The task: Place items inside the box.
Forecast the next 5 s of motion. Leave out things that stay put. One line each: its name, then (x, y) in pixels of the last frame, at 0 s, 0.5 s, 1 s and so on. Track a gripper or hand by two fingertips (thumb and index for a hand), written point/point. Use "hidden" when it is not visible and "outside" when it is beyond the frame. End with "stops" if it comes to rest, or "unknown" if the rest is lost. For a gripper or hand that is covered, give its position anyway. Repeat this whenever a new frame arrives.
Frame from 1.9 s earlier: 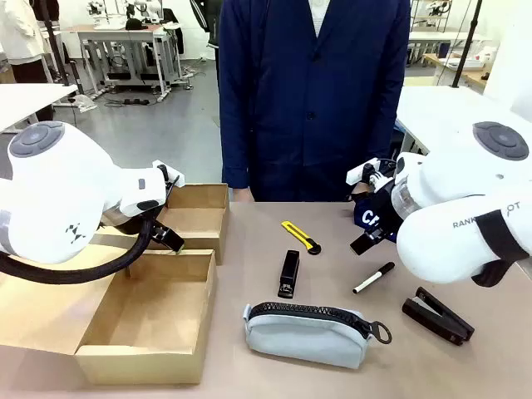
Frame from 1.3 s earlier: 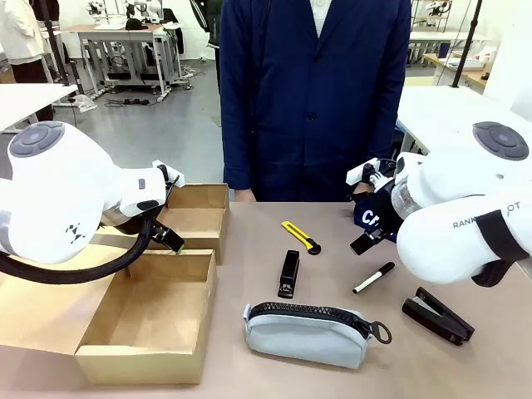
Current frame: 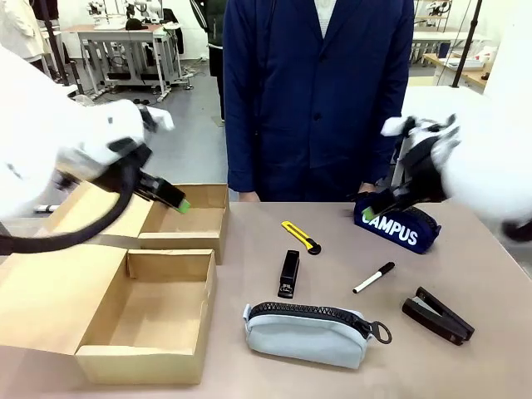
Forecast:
light blue pencil case: (308, 335) (308, 335) (308, 335) (308, 335) (308, 335) (308, 334) (299, 273) (213, 207) (178, 208) (175, 214) (178, 215)
hand on the left: (260, 210)/(254, 224) (261, 210)/(254, 224) (261, 210)/(254, 224) (262, 209)/(256, 223) (298, 200)/(301, 211) (340, 260)/(353, 284) (324, 244)/(343, 264) (222, 183)/(208, 194) (185, 193)/(159, 204) (182, 215)/(150, 222) (199, 216)/(169, 220)
robot's left gripper: (189, 211)/(158, 197) (60, 175)/(57, 187) outside outside stops
robot's right gripper: (400, 209)/(367, 216) outside outside outside outside outside outside outside outside outside outside

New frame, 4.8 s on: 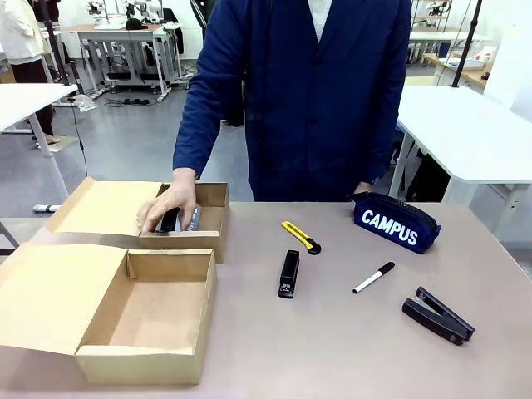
large black stapler: (438, 317) (438, 317) (438, 317) (438, 317) (438, 317) (438, 317) (439, 320) (441, 322) (466, 322) (488, 291) (465, 256)
yellow utility knife: (302, 238) (302, 238) (302, 238) (302, 238) (302, 238) (302, 238) (302, 238) (302, 238) (301, 238) (292, 207) (243, 192)
hand on the left: (184, 228)/(145, 231) (223, 198)/(204, 204) (254, 175)/(251, 182) outside outside (239, 204)/(230, 216) (250, 202)/(243, 214) (281, 191)/(280, 205) (307, 214)/(314, 232) (304, 206)/(305, 222) (252, 192)/(241, 204)
hand on the right: (352, 199)/(358, 211) (344, 200)/(350, 212) (337, 201)/(343, 213) (337, 202)/(343, 214) (338, 202)/(343, 214) (338, 201)/(344, 213) (346, 200)/(352, 212) (355, 199)/(360, 212) stops
robot's right gripper: outside (530, 283)/(530, 296) (484, 284)/(481, 305) (446, 272)/(431, 294) (435, 307)/(418, 330) (436, 309)/(417, 331) (428, 324)/(426, 327) (433, 318)/(424, 328) (445, 325)/(436, 333) (505, 305)/(495, 298) (413, 235)/(403, 213)

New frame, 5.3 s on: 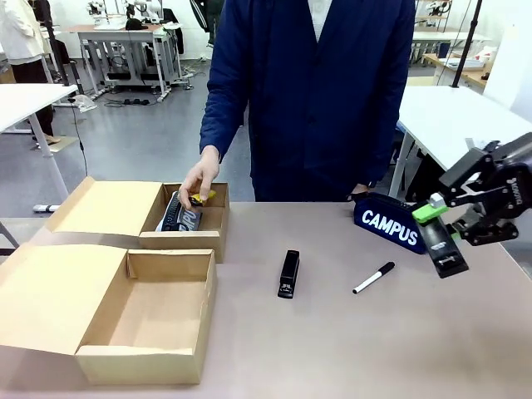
large black stapler: (439, 240) (362, 242) (165, 254) (152, 275) (145, 300) (135, 309) (131, 322) stops
yellow utility knife: (200, 198) (208, 221) hidden hidden hidden hidden hidden hidden hidden (209, 221) (209, 221)
small black stapler: (288, 274) (288, 274) (288, 274) (288, 274) (288, 274) (288, 274) (288, 274) (288, 274) (288, 274) (288, 274) (282, 256)
hand on the left: (204, 199)/(187, 207) (213, 209)/(206, 227) (214, 180)/(199, 186) outside outside outside outside outside outside (305, 273)/(288, 286) (291, 255)/(282, 271)
robot's right gripper: (427, 242)/(416, 221) (356, 244)/(342, 224) (174, 257)/(155, 237) (157, 280)/(139, 264) (152, 308)/(131, 298) (138, 305)/(116, 296) (144, 304)/(110, 290) (152, 300)/(106, 278) (161, 292)/(114, 268) (254, 257)/(218, 217) (281, 265)/(250, 221)

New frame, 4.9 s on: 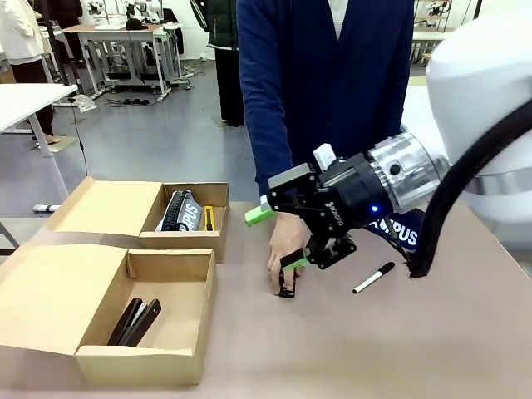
small black stapler: (288, 274) (255, 181) (214, 213) (217, 218) stops
white marker with black cap: (374, 278) (374, 278) (374, 278) (374, 278) (374, 278) (374, 278) (374, 278) (374, 278) (374, 278) (369, 267) (341, 213)
hand on the left: (298, 274)/(289, 289) (263, 178)/(254, 198) (221, 208)/(211, 217) (222, 198)/(210, 210) (247, 198)/(239, 210) (248, 201)/(241, 214) (243, 204)/(235, 217) (246, 205)/(238, 218) (253, 205)/(246, 219) (258, 198)/(252, 213) (281, 177)/(280, 195)
hand on the right: outside (362, 198)/(367, 210) (359, 199)/(364, 212) (355, 199)/(361, 211) (348, 199)/(354, 212) (344, 199)/(351, 211) (345, 199)/(351, 212) (345, 197)/(350, 208) (344, 198)/(350, 208) (363, 245)/(375, 260) (339, 200)/(345, 213)
robot's right gripper: (281, 266)/(249, 223) (348, 198)/(347, 135) outside outside outside outside outside (522, 215)/(508, 196) (527, 218)/(508, 204) (521, 215)/(501, 202) outside

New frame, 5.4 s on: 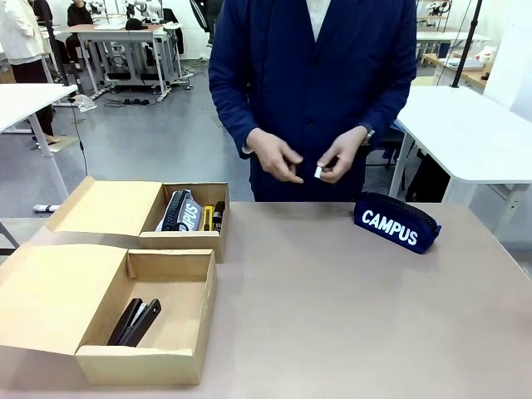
white marker with black cap: (319, 170) (235, 182) (203, 207) (204, 221) stops
navy CAMPUS pencil case: (396, 223) (396, 223) (396, 223) (396, 223) (396, 223) (396, 223) (399, 221) (404, 218) (446, 213) (427, 216) (388, 227)
cardboard box with hinged lid: (145, 219) (145, 219) (145, 219) (145, 219) (145, 219) (145, 219) (145, 219) (145, 219) (145, 219) (145, 219) (169, 213)
hand on the left: (300, 160)/(302, 181) (231, 181)/(227, 190) (205, 205)/(196, 210) (244, 192)/(237, 199) (254, 193)/(247, 203) (238, 203)/(230, 217) (238, 204)/(230, 217) (247, 201)/(239, 214) (222, 186)/(220, 198) (163, 168)/(165, 184) (162, 141)/(160, 169)
hand on the right: (320, 164)/(321, 175) (334, 189)/(339, 196) (349, 198)/(355, 207) (350, 198)/(355, 210) (342, 199)/(349, 211) (344, 200)/(350, 211) (347, 200)/(352, 212) (344, 201)/(351, 212) (296, 171)/(297, 180) (239, 190)/(231, 204) (219, 214)/(206, 232)
robot's right gripper: outside (509, 208)/(486, 201) (452, 194)/(428, 202) (416, 201)/(397, 212) (406, 213)/(388, 225) (402, 215)/(389, 224) (397, 219)/(393, 222) (402, 216)/(401, 217) (435, 212)/(433, 211) (447, 207)/(445, 206) (364, 240)/(362, 239)

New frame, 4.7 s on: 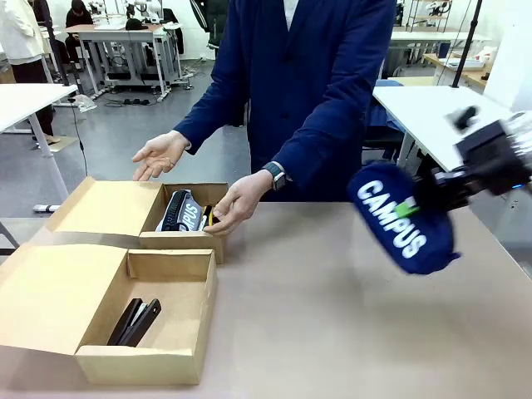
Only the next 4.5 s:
navy CAMPUS pencil case: (402, 219) (378, 232) (376, 222) (370, 212) (367, 215) (367, 216) (367, 216) (287, 233) (165, 261) (121, 269)
cardboard box with hinged lid: (145, 219) (185, 209) (185, 217) (185, 220) (185, 221) (185, 221) (185, 221) (185, 221) hidden hidden
hand on the left: (134, 160)/(135, 180) (180, 129)/(176, 161) (224, 173)/(206, 176) (226, 181)/(214, 183) (227, 183)/(216, 187) (230, 179)/(218, 188) (241, 192)/(231, 200) outside outside outside
hand on the right: (216, 213)/(205, 230) (221, 215)/(207, 233) (210, 200)/(219, 221) (214, 209)/(218, 226) (216, 214)/(221, 227) (219, 217)/(229, 229) (272, 192)/(277, 201) outside outside outside
robot's right gripper: (393, 220)/(391, 219) (373, 232)/(371, 231) (376, 217)/(374, 216) (365, 210)/(363, 208) (365, 211)/(362, 209) (365, 212)/(362, 209) (365, 212)/(362, 209) (322, 218)/(319, 216) (154, 253)/(150, 250) (134, 256)/(130, 253)

